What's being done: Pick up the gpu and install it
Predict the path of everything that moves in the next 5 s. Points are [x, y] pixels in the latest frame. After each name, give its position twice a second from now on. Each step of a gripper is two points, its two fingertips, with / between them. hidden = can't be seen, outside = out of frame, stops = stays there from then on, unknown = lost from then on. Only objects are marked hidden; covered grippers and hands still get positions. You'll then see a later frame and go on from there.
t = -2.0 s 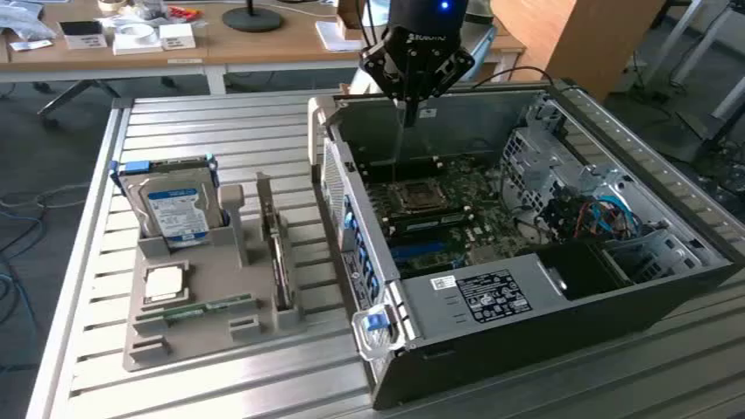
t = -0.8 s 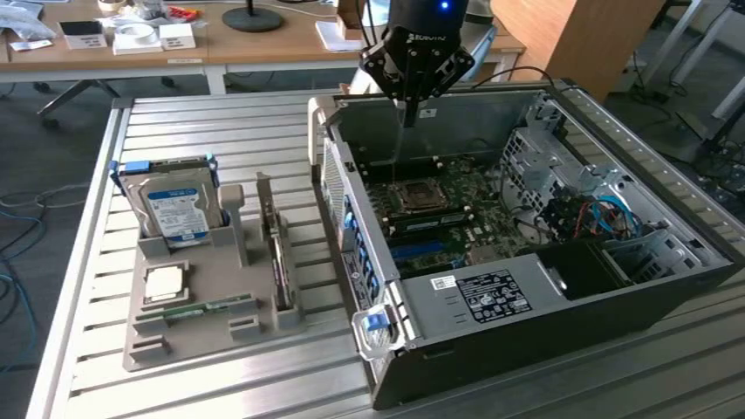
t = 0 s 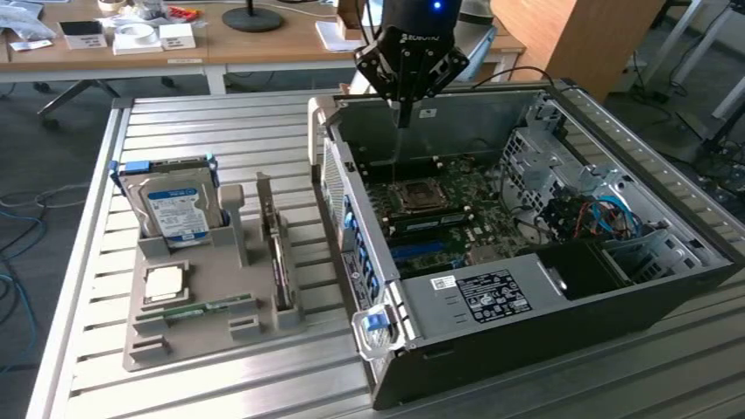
gripper: [401, 121]/[400, 121] [398, 121]/[398, 121] [395, 122]/[394, 122] [393, 122]/[393, 122] [391, 122]/[391, 122] [390, 122]/[390, 122] [389, 122]/[388, 122] [386, 122]/[386, 122] [384, 123]/[384, 123] stops

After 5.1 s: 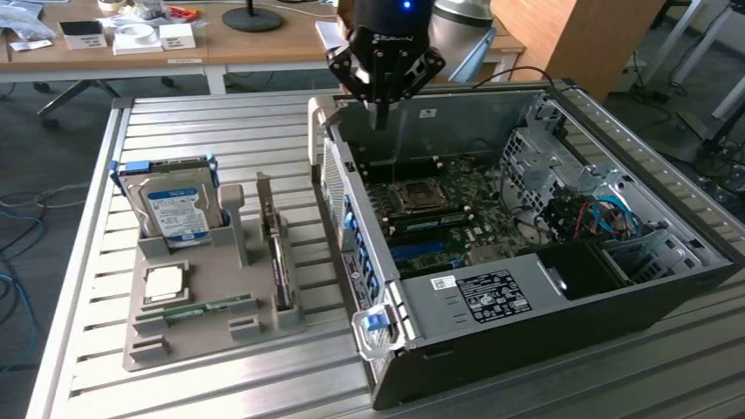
gripper: [378, 123]/[378, 123] [375, 124]/[374, 124] [370, 124]/[369, 124] [365, 125]/[365, 125] [361, 125]/[360, 125] [358, 125]/[357, 125] [355, 126]/[355, 126] [349, 126]/[349, 126] [342, 127]/[341, 127] [335, 128]/[335, 128] [332, 128]/[332, 128]

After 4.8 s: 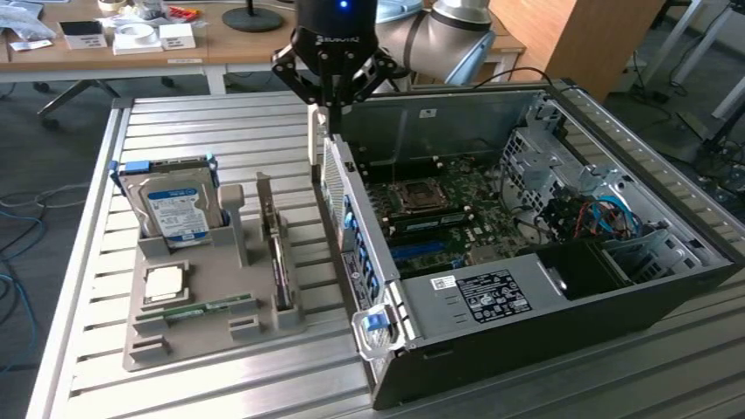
gripper: [333, 128]/[333, 128] [331, 128]/[331, 128] [329, 128]/[329, 129] [327, 129]/[326, 129] [323, 129]/[322, 129] [321, 129]/[320, 129] [320, 130]/[320, 130] [318, 130]/[318, 130] stops

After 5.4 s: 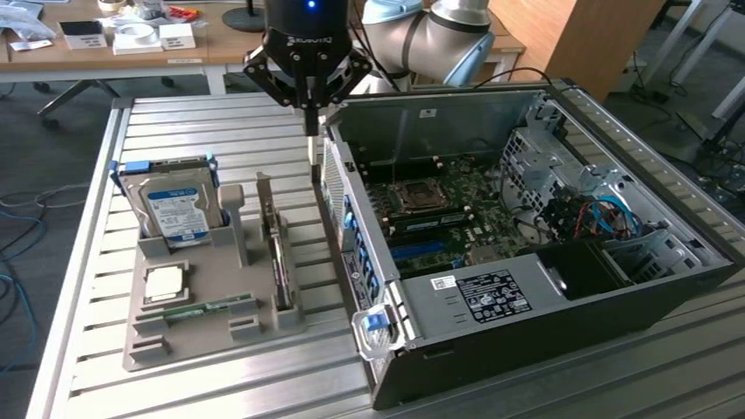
gripper: [311, 131]/[310, 131] [309, 131]/[308, 131] [308, 131]/[307, 131] [307, 131]/[307, 131] [306, 131]/[306, 131] [305, 131]/[304, 131] [302, 132]/[301, 132] [299, 132]/[298, 132] stops

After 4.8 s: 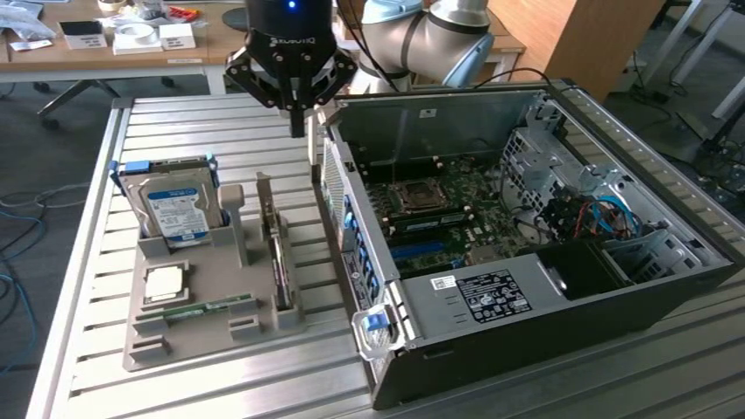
gripper: [297, 132]/[297, 132] [292, 133]/[291, 133] [284, 134]/[284, 134] [277, 135]/[276, 135] [270, 136]/[270, 136] [267, 136]/[267, 136] [267, 137]/[266, 137] [267, 143]/[266, 143] [267, 150]/[267, 150] [268, 156]/[267, 156] [268, 158]/[267, 158]

